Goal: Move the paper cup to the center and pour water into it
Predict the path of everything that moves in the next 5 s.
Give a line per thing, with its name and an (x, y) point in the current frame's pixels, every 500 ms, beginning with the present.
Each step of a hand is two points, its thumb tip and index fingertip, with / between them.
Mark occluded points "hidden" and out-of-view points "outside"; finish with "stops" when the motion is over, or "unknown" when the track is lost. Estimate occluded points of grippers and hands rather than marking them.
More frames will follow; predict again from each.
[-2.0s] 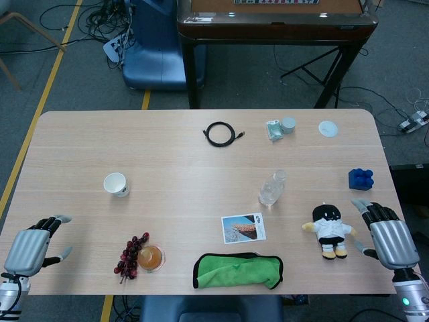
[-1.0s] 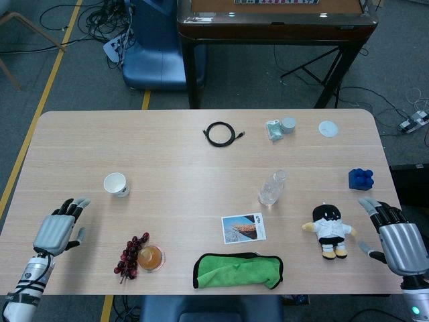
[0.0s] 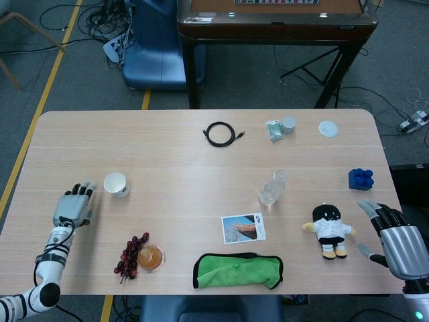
white paper cup: (117, 184) (118, 184) (126, 183) (143, 181) (160, 179) (173, 178) (183, 179) (199, 182) (215, 184) (223, 183) (226, 183)
left robot hand: (92, 211)/(96, 183) (99, 206)/(103, 180) (111, 204)/(114, 178) (127, 204)/(131, 177) (142, 203)/(148, 176) (154, 202)/(162, 175) (164, 202)/(172, 175) (177, 206)/(189, 178) (192, 210)/(206, 184) (201, 212)/(216, 186) (194, 212)/(208, 185)

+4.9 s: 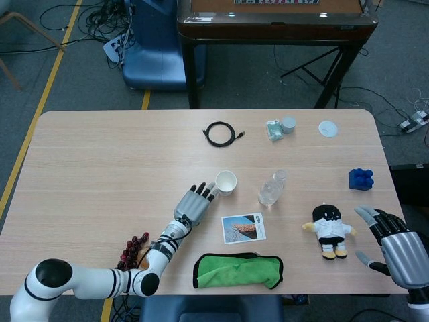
left robot hand: (202, 212)/(218, 186) (158, 211)/(170, 184) (111, 225)/(119, 195) (76, 244)/(78, 211) (69, 244)/(69, 211) stops
right robot hand: (356, 252)/(355, 209) (358, 248)/(357, 205) (353, 241)/(355, 199) (340, 230)/(342, 189) (324, 219)/(328, 180) (311, 210)/(316, 171) (296, 205)/(301, 167) (288, 204)/(292, 168) (279, 207)/(278, 170) (269, 205)/(269, 171) (266, 201)/(269, 173)

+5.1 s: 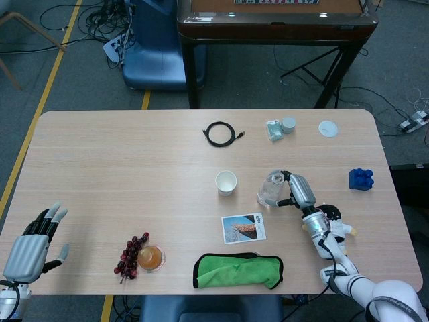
clear plastic bottle: (270, 190) (269, 181) (273, 166) (276, 157) (270, 158) (267, 158) (266, 157) (262, 158) stops
right robot hand: (265, 201)/(269, 174) (262, 191)/(268, 164) (268, 176)/(269, 150) (277, 169)/(273, 141) (275, 169)/(269, 139) (272, 166)/(269, 138) (269, 165)/(267, 139) (264, 166)/(261, 141) stops

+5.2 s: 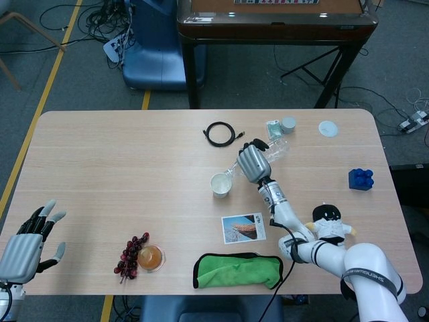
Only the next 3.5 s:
clear plastic bottle: (260, 158) (257, 166) (250, 168) (254, 171) stops
left robot hand: (64, 242)/(66, 212) (63, 242)/(64, 212) (64, 242)/(66, 213) (65, 243)/(67, 214) (67, 244)/(69, 214) (67, 244)/(69, 215) (68, 244)/(70, 215) (71, 245)/(74, 216)
right robot hand: (262, 166)/(258, 140) (260, 174)/(259, 146) (253, 180)/(245, 154) (251, 183)/(252, 155) (253, 187)/(256, 159) (256, 191)/(258, 158) (269, 190)/(271, 149) (306, 202)/(308, 160)

